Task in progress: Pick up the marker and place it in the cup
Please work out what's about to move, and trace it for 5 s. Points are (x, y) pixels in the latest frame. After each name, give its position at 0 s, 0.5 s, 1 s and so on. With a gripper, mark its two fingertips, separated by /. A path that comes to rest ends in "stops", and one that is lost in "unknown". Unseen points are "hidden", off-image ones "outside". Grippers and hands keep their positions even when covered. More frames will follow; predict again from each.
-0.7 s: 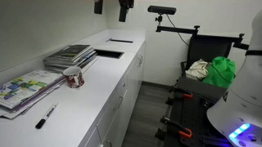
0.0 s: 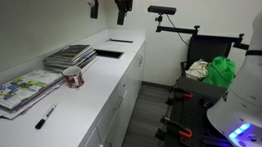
white marker with black cap: (47, 116) (47, 116) (47, 116) (47, 116) (47, 115) (49, 113) (46, 93) (42, 74) (53, 64) (59, 59) (59, 58)
gripper: (118, 25)/(94, 19) (83, 64)/(52, 66) (64, 95)/(35, 100) (59, 106)/(35, 110) (60, 115)/(40, 120) (51, 116)/(46, 117) (47, 111)/(42, 112) (41, 76)/(37, 76) (53, 64)/(49, 63) (59, 60)/(56, 58) (57, 60)/(54, 58)

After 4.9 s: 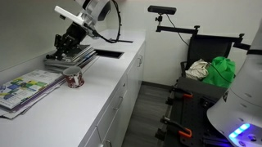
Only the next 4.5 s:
white marker with black cap: (59, 59) (57, 56) (56, 53) (59, 54) (64, 59) (68, 66) (69, 68) (72, 75) stops
gripper: (58, 60)/(55, 58) (57, 57)/(55, 55) (53, 52)/(53, 51) (57, 52)/(57, 51) (62, 57)/(62, 56) (66, 64)/(66, 64) (67, 65)/(67, 63) (67, 62)/(66, 57) (62, 56)/(61, 50) (57, 48)/(55, 42)

